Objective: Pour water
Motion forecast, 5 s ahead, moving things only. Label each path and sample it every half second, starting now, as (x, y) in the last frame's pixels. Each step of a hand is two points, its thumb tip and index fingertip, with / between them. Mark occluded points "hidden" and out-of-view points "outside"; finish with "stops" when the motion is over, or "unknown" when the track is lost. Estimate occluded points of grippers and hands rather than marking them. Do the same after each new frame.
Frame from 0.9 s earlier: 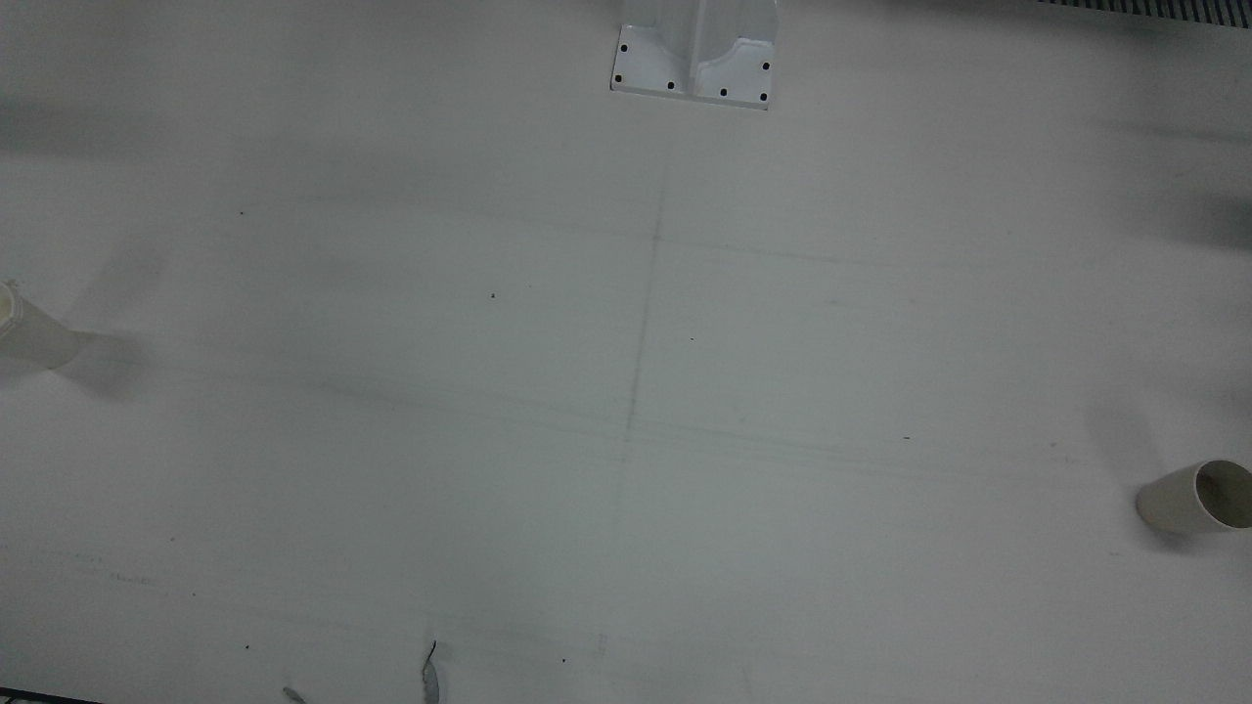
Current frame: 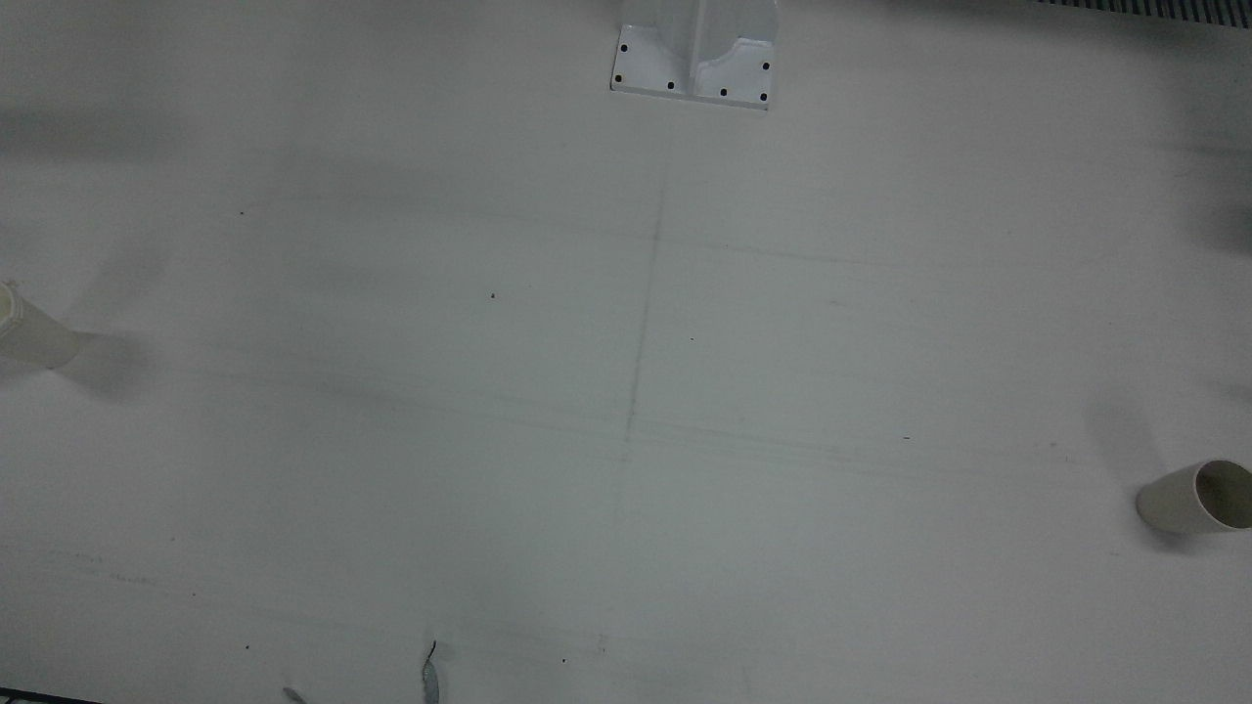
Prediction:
right robot hand: outside outside outside outside (1205, 422)/(1240, 636) (1192, 423)/(1226, 625) (1179, 424)/(1211, 612) (1160, 452)/(1198, 586) (1156, 467)/(1204, 566) (1159, 472)/(1216, 551) (1160, 464)/(1221, 531)

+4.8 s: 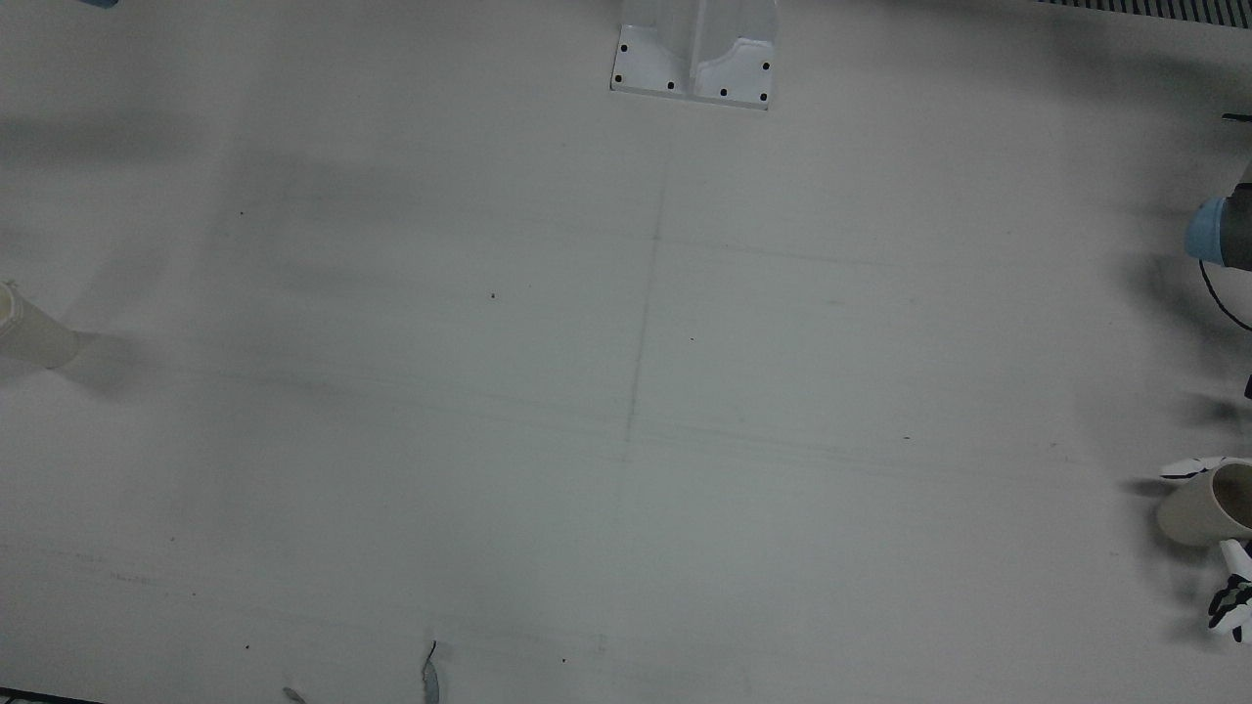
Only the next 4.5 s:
beige cup: (1217, 505) (1218, 476) (1220, 448) (1224, 431) (1232, 424) (1239, 420) (1246, 416) (1250, 413) (1139, 403) (1068, 397)
left robot hand: outside outside outside outside outside outside (33, 293)/(4, 365) (46, 305)/(49, 354) (52, 303)/(69, 346) (55, 301)/(80, 340)
right robot hand: (1160, 475)/(1223, 544) (1160, 452)/(1220, 517) (1160, 428)/(1216, 490) (1164, 414)/(1219, 474) (1173, 408)/(1228, 467) (1182, 402)/(1239, 462) (1190, 397)/(1248, 457) (1193, 395)/(1250, 456) (1080, 386)/(1122, 443) (1007, 379)/(1039, 434)

